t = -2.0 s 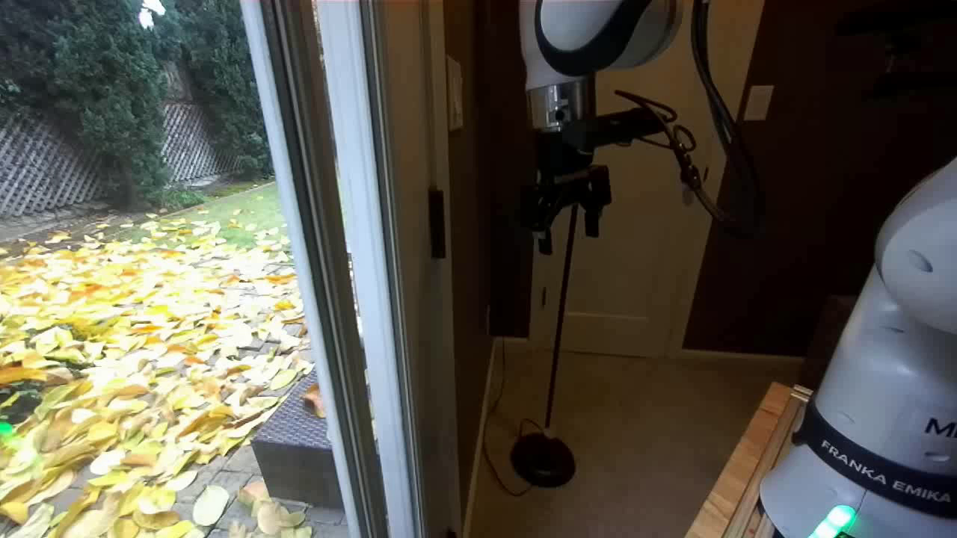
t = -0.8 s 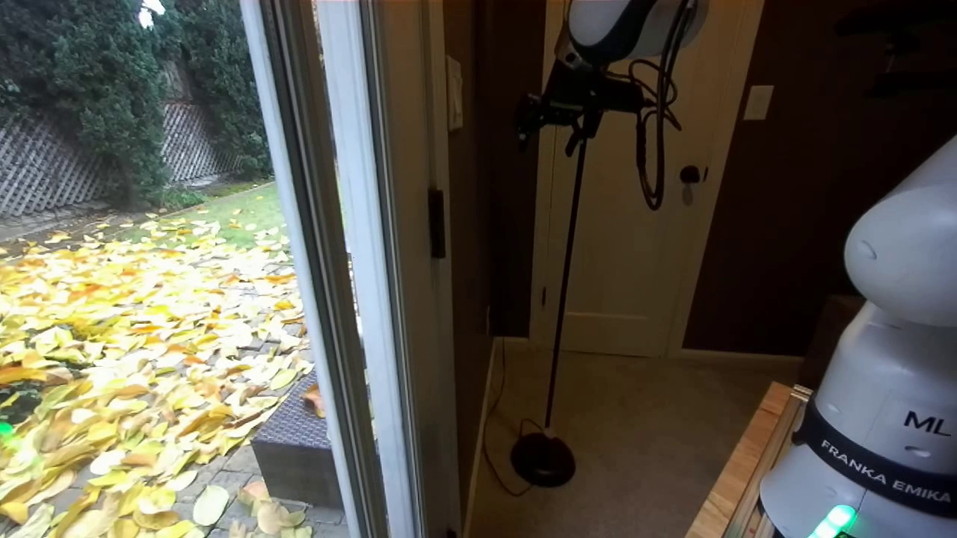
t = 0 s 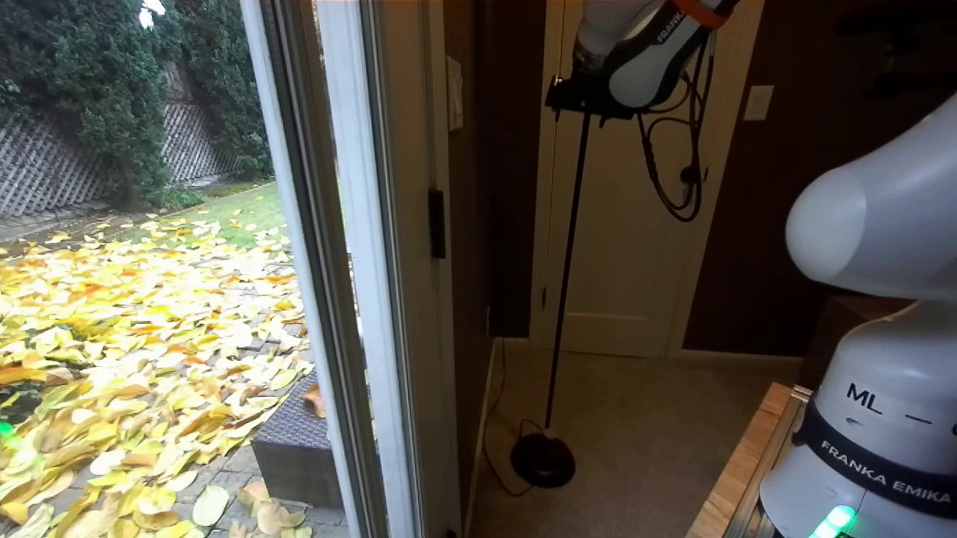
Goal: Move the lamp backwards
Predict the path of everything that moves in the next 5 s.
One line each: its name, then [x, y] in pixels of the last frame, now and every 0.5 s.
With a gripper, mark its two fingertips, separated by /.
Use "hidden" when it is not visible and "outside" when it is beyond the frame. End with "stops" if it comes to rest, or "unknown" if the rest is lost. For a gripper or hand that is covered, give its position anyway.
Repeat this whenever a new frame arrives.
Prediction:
gripper: [597, 123]/[557, 117] [579, 119]/[539, 114] [592, 132]/[553, 131] [595, 134]/[557, 132] [598, 133]/[560, 129] [608, 124]/[571, 120] [607, 131]/[571, 127] [585, 137]/[550, 133] [588, 135]/[554, 133] [592, 136]/[558, 135] [596, 138]/[562, 138]

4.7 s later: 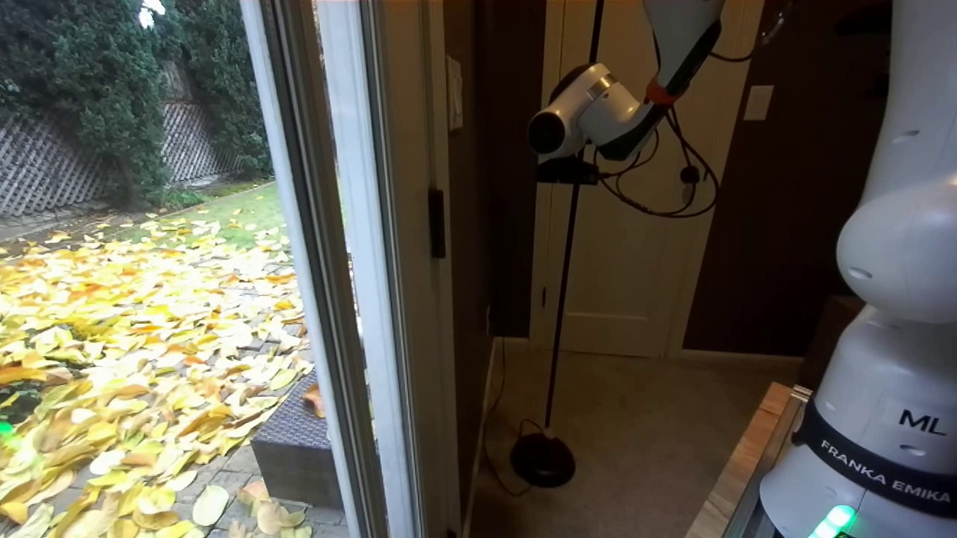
gripper: [595, 137]/[560, 137] [592, 137]/[564, 137] [587, 136]/[569, 136] [582, 135]/[575, 135] [586, 136]/[579, 135] [589, 136]/[582, 135] [586, 135]/[578, 134] [586, 132]/[579, 131] [587, 121]/[580, 120] [582, 117]/[575, 116] [577, 115]/[570, 114]

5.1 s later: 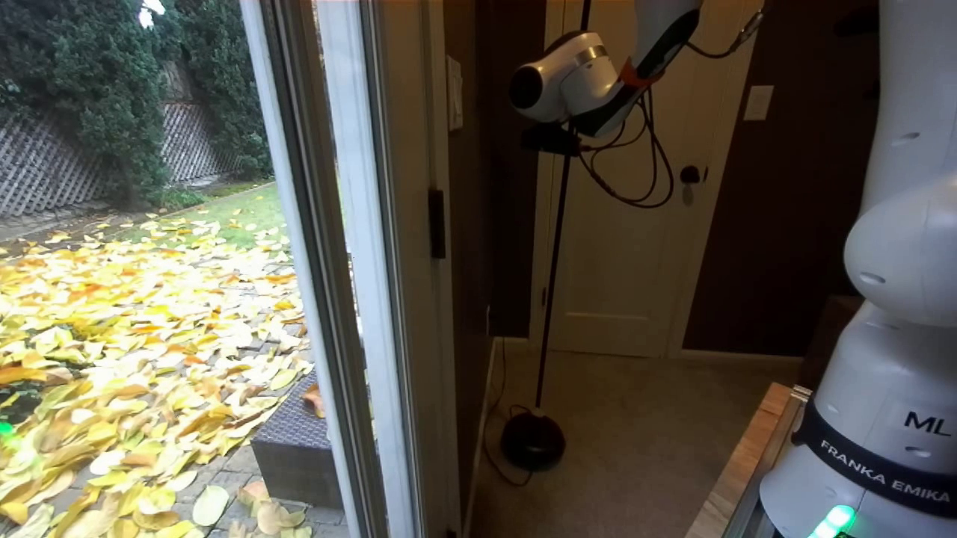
gripper: [576, 114]/[570, 113] [574, 112]/[567, 111] [571, 111]/[565, 110] [572, 107]/[566, 106] [569, 108]/[563, 108] [569, 118]/[564, 117] [569, 126]/[563, 125] [576, 103]/[563, 101] [586, 82]/[559, 82] [586, 103]/[558, 112] [578, 150]/[549, 161]

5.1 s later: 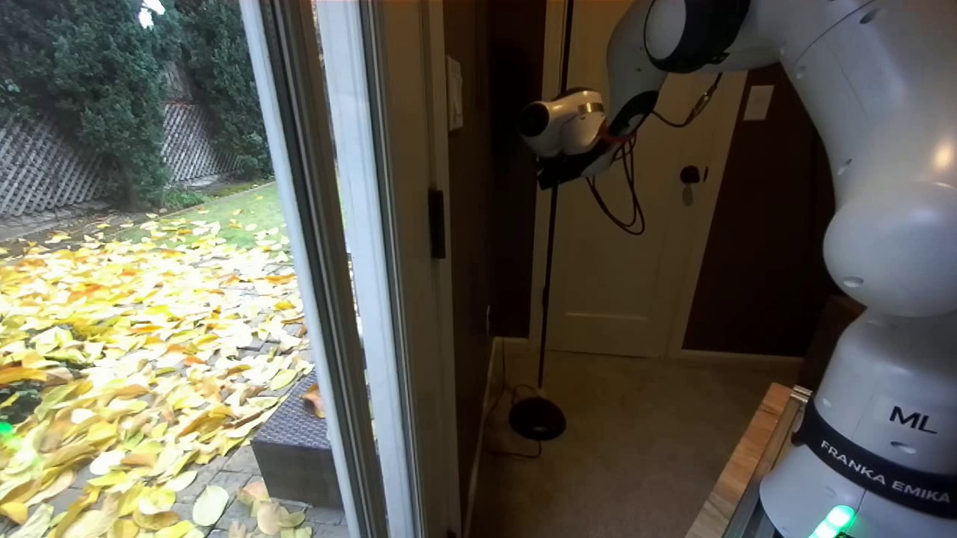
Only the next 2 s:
gripper: [579, 155]/[551, 166] [609, 148]/[582, 169] [616, 148]/[588, 171] [599, 159]/[571, 177] [600, 161]/[571, 179]

